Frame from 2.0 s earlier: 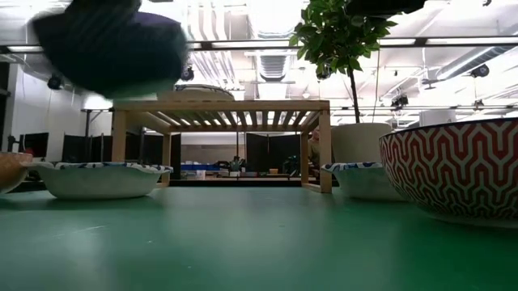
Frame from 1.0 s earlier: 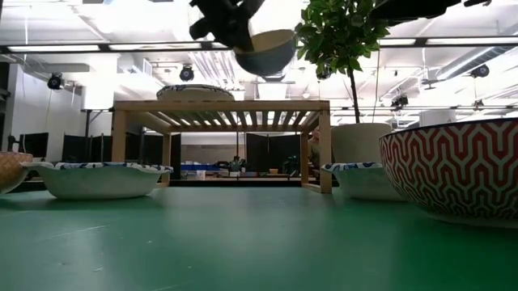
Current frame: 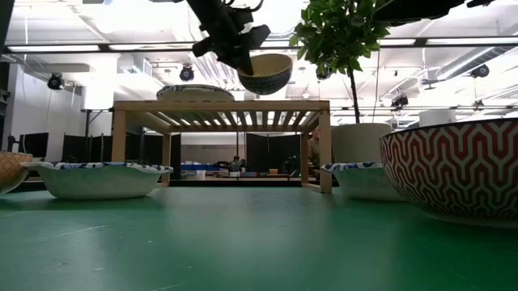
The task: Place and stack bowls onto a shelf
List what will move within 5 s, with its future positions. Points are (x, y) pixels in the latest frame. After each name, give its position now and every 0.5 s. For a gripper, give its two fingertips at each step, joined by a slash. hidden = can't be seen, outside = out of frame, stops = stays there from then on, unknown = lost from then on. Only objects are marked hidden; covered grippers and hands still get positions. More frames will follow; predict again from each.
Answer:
dark blue patterned bowl: (265, 74) (262, 89) (258, 91) stops
robot's left gripper: (248, 72)/(249, 72) (250, 79)/(254, 79) (248, 79)/(255, 79) (243, 72)/(254, 71) (222, 35)/(230, 32) (213, 20)/(214, 15) (173, 45)/(176, 41) (167, 48)/(170, 44) (150, 79)/(149, 68) (116, 148)/(104, 146) (106, 183)/(99, 189)
robot's right gripper: (371, 16)/(371, 16) (372, 16)/(371, 16) (371, 16)/(371, 16) (371, 16)/(371, 16) (341, 15)/(341, 15) (281, 40)/(281, 40) (253, 85)/(253, 85) (267, 82)/(267, 82) (292, 75)/(292, 75) (332, 63)/(332, 63) (336, 63)/(336, 63)

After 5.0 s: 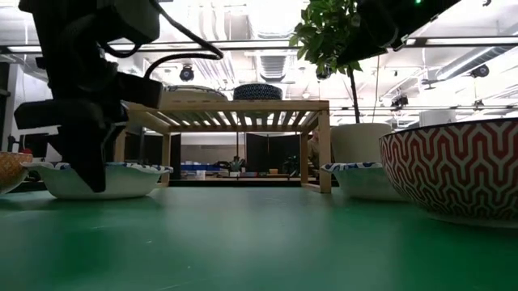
white dish with blue-patterned rim: (99, 179) (121, 124) (167, 44) (191, 11) (184, 68) (186, 74) (188, 79) (189, 87) (189, 92) stops
robot's left gripper: (106, 183)/(99, 189) (85, 152)/(84, 152) (151, 15)/(151, 15) (184, 9)/(184, 9) (187, 62)/(187, 62) (193, 66)/(193, 66) (193, 67)/(194, 67) (183, 67)/(185, 66) (187, 65)/(189, 64) (180, 60)/(182, 55) (182, 42)/(177, 27)
robot's right gripper: (336, 63)/(336, 63) (335, 67)/(335, 67) (335, 67)/(335, 67) (335, 67)/(335, 67) (337, 70)/(337, 70) (338, 74)/(338, 74) (338, 74)/(338, 74) (338, 74)/(338, 74) (337, 75)/(337, 75) (336, 75)/(336, 75) (328, 46)/(328, 46)

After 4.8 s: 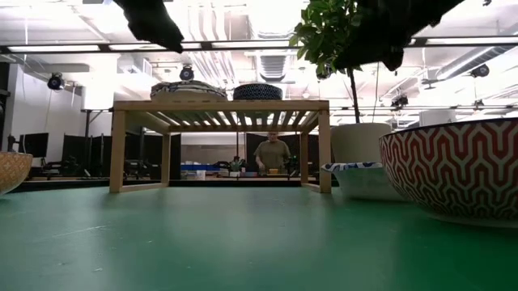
light blue patterned bowl: hidden hidden hidden hidden hidden hidden hidden (461, 136) (420, 85) (335, 31) (273, 18)
robot's left gripper: (182, 50)/(181, 39) (176, 50)/(169, 32) (176, 59)/(170, 45) (176, 58)/(170, 43) stops
robot's right gripper: (332, 65)/(332, 65) (330, 35)/(330, 35) (463, 82)/(463, 82) (513, 122)/(511, 122) (501, 128)/(484, 129) (488, 152)/(475, 148) (496, 179)/(488, 175) (485, 158)/(485, 158) (424, 78)/(423, 78) (332, 18)/(332, 18) (258, 1)/(258, 1)

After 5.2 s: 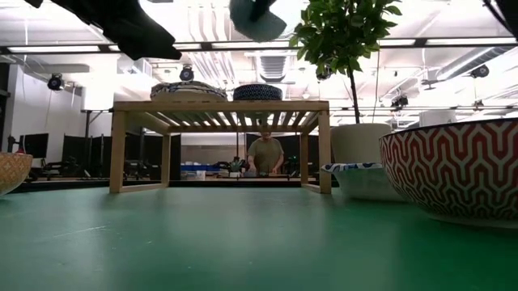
light blue patterned bowl: (257, 19) (261, 62) (261, 73) (257, 77) (259, 86) (262, 86) stops
robot's left gripper: (179, 54)/(172, 41) (179, 54)/(172, 41) (179, 54)/(171, 41) (179, 54)/(171, 42) (179, 55)/(171, 42) (179, 55)/(171, 42) (179, 55)/(171, 42) (176, 60)/(168, 48) (164, 77)/(162, 58) (107, 94)/(113, 58) (23, 123)/(21, 121)
robot's right gripper: (252, 21)/(252, 21) (254, 61)/(254, 61) (254, 72)/(254, 72) (249, 70)/(250, 70) (249, 68)/(251, 68) (226, 65)/(226, 65) (231, 78)/(231, 78) (234, 43)/(234, 43) (273, 9)/(273, 9) (306, 3)/(306, 3) (309, 9)/(309, 9)

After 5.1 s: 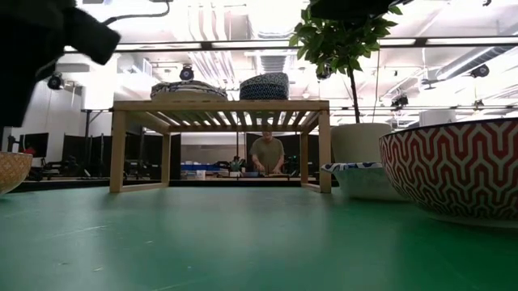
orange patterned bowl: (3, 173) (3, 173) (3, 173) (3, 173) (2, 172) (88, 85) (168, 17) (230, 28) (257, 60) (259, 79) (254, 80)
robot's left gripper: (7, 128)/(4, 127) outside outside outside outside (15, 79)/(15, 79) outside (237, 24)/(237, 24) (259, 66)/(259, 66) (261, 80)/(261, 81) (260, 74)/(260, 75)
robot's right gripper: (310, 10)/(310, 10) (310, 11)/(310, 11) (309, 10)/(309, 10) (309, 9)/(309, 9) (315, 17)/(315, 17) (333, 14)/(333, 14) (342, 16)/(342, 17) stops

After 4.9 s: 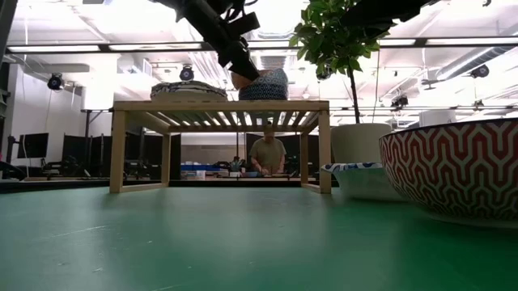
robot's left gripper: (260, 77)/(260, 79) (257, 65)/(257, 66) (258, 62)/(258, 62) (251, 59)/(249, 60) (235, 41)/(233, 43) (231, 61)/(231, 61) (235, 72)/(235, 72) (239, 74)/(239, 74) (263, 48)/(263, 48) (279, 58)/(279, 58) (281, 64)/(281, 64)

